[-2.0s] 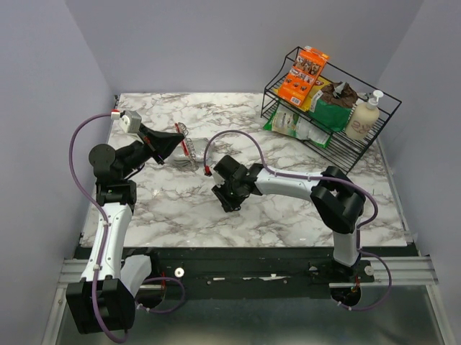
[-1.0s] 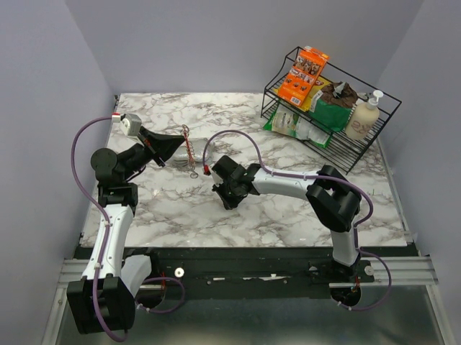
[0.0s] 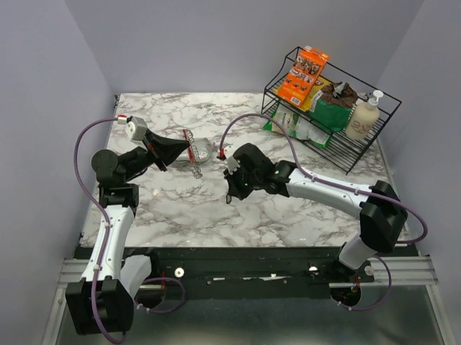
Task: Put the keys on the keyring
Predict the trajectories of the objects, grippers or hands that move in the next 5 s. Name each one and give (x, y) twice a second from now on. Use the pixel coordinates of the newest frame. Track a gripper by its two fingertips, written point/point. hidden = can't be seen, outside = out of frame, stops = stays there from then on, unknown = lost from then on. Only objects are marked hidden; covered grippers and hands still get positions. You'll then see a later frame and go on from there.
metal keyring holder with red handle: (192, 152) (203, 163) (209, 169) (211, 173) stops
small dark key: (228, 198) (232, 177) (233, 174) (231, 176) (225, 174) (219, 174) stops
robot's left gripper: (189, 142)/(189, 142) (199, 152)/(199, 152) (206, 160)/(206, 160) (207, 162)/(207, 162) (208, 164)/(208, 164) stops
robot's right gripper: (230, 192)/(230, 192) (234, 167)/(234, 167) (235, 168)/(235, 168) (235, 169)/(235, 169) (225, 169)/(225, 169) (218, 169)/(218, 169) stops

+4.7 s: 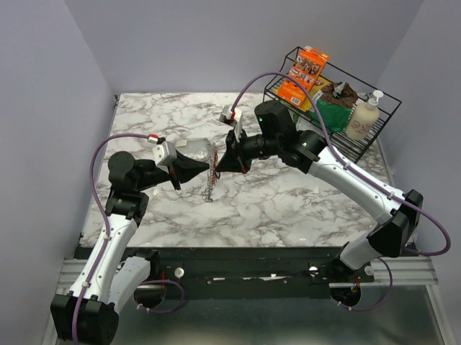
metal keyring holder with red handle: (212, 176) (212, 177) (213, 178) (214, 179) (215, 181) (217, 182) (217, 182) (217, 183) stops
small dark key: (218, 175) (217, 176) (217, 177) (217, 179) (218, 181) (219, 182) stops
robot's left gripper: (210, 166)/(210, 166) (210, 166)/(210, 166) (211, 167)/(211, 167) (212, 170)/(212, 170) (213, 171)/(213, 171) (214, 171)/(214, 171) stops
robot's right gripper: (216, 169)/(216, 169) (216, 170)/(216, 170) (216, 172)/(216, 171) (221, 180)/(226, 166) (228, 186)/(230, 162) (229, 187)/(226, 173) (222, 179)/(221, 172) (221, 177)/(221, 169) (219, 175)/(219, 168) (218, 172)/(218, 171) (219, 172)/(219, 172)

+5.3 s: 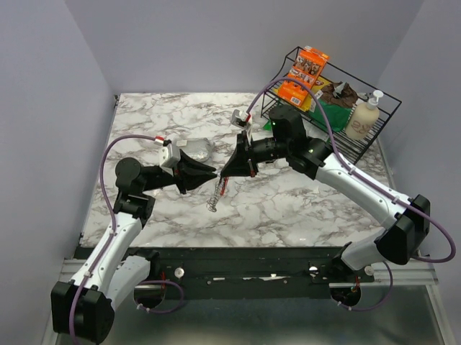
metal keyring holder with red handle: (218, 191) (224, 194) (227, 197) (230, 201) (229, 201) (231, 200) (233, 194) (234, 183) (236, 180) stops
small dark key: (222, 185) (229, 189) (232, 192) (234, 196) (234, 196) (235, 196) (237, 190) (239, 181) (241, 178) stops
robot's left gripper: (216, 170)/(217, 174) (215, 162)/(218, 176) (224, 174)/(224, 180) (229, 183)/(228, 189) (230, 187)/(230, 187) (231, 188)/(231, 188) (234, 181)/(234, 181) (233, 171)/(233, 171) (235, 169)/(235, 169) stops
robot's right gripper: (221, 173)/(221, 173) (225, 178)/(225, 178) (229, 185)/(229, 185) (230, 185)/(230, 185) (229, 185)/(229, 185) (229, 186)/(229, 182) (233, 175)/(235, 159) (243, 173)/(243, 162) (248, 178)/(245, 167) (243, 174)/(241, 168) (240, 169)/(240, 163)

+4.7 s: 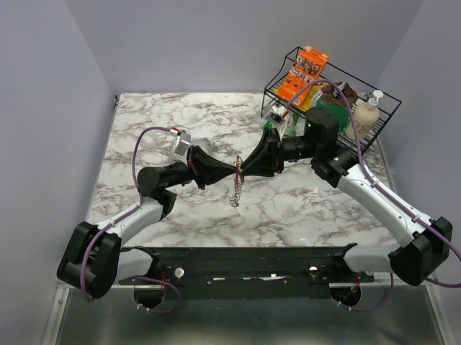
metal keyring holder with red handle: (237, 180) (238, 182) (239, 183) (239, 185) (238, 190) (239, 189) (241, 199) (240, 206) (239, 212) stops
small dark key: (242, 179) (243, 179) (244, 179) (244, 180) (243, 183) (244, 185) (245, 196) (245, 200) (243, 202) stops
robot's left gripper: (236, 168)/(236, 168) (237, 169)/(237, 169) (237, 169)/(237, 169) (237, 169)/(237, 169) (236, 170)/(236, 173) (231, 163)/(233, 173) (232, 169)/(234, 178) (234, 177)/(237, 185) (237, 181)/(239, 187) (237, 191)/(237, 196) (239, 195)/(238, 198)
robot's right gripper: (242, 172)/(241, 167) (240, 168)/(240, 163) (239, 168)/(239, 165) (238, 168)/(238, 168) (238, 170)/(238, 170) (239, 175)/(239, 175) (241, 183)/(241, 183) (239, 195)/(239, 195) stops

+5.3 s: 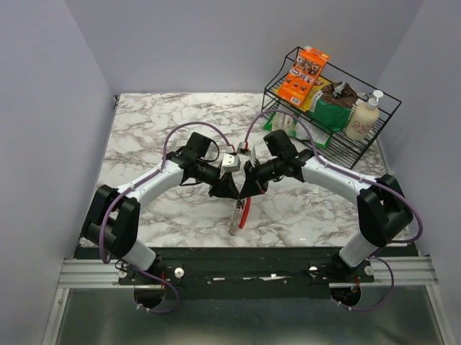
metal keyring holder with red handle: (240, 214) (240, 214) (240, 215) (241, 215) (241, 215) (241, 215) (241, 214) (244, 209) (245, 203) (247, 200) (241, 212)
small dark key: (241, 204) (241, 204) (241, 205) (241, 205) (242, 205) (242, 205) (243, 204) (247, 200) (250, 198) stops
robot's left gripper: (240, 195)/(239, 197) (240, 194)/(240, 196) (240, 194)/(240, 196) (239, 196)/(239, 199) (239, 197)/(239, 199) (240, 196)/(240, 196) (241, 196)/(241, 196) (244, 194)/(244, 194) (245, 191)/(245, 191) (247, 188)/(247, 188) (249, 194)/(249, 194)
robot's right gripper: (239, 196)/(239, 196) (239, 196)/(239, 196) (239, 197)/(239, 197) (240, 197)/(240, 197) (240, 197)/(240, 197) (239, 197)/(239, 197) (239, 197)/(240, 194) (238, 193)/(242, 181) (247, 184)/(252, 176) (251, 186)/(255, 180) (255, 181)/(259, 178)

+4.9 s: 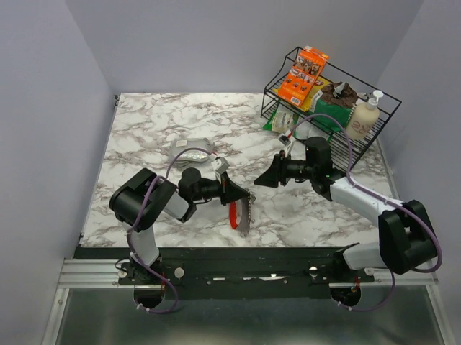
robot's right gripper: (255, 181)/(259, 178) (256, 186)/(260, 183) (256, 191)/(259, 190) (254, 192)/(256, 191) (254, 194)/(256, 193) (255, 194)/(255, 194) (255, 195)/(255, 195) (255, 197)/(255, 197) (255, 199)/(255, 199) (255, 200)/(255, 200) (257, 199)/(259, 196)

